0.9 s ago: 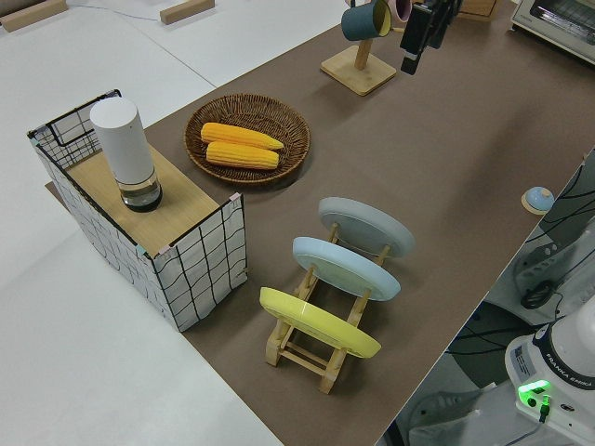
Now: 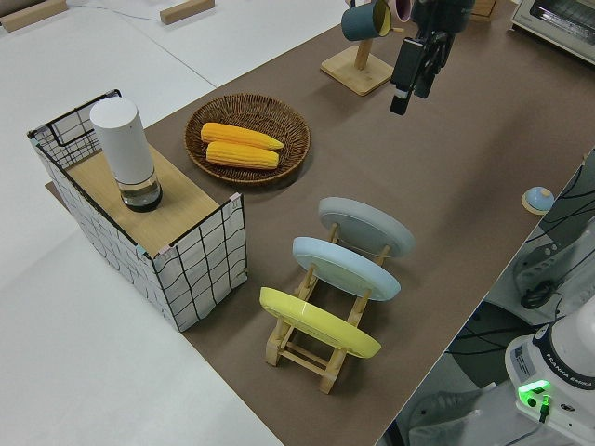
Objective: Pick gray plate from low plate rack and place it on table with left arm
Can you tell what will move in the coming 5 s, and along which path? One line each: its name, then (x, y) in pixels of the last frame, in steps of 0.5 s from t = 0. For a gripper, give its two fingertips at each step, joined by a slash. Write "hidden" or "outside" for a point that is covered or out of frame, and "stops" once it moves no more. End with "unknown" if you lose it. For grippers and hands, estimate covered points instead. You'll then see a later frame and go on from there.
gray plate: (366, 228) (366, 228) (366, 228) (366, 228) (366, 228) (366, 227) (367, 226) (373, 215) (390, 181) (406, 159) (412, 183)
black robot gripper: (397, 113)/(420, 96) (388, 133)/(412, 116) (379, 152)/(403, 137) (371, 169)/(395, 154) (363, 185)/(386, 166) (353, 206)/(374, 186) (352, 212)/(362, 200) (356, 207)/(359, 200) (371, 178)/(375, 172) (385, 158)/(388, 153) (395, 179)/(395, 175)

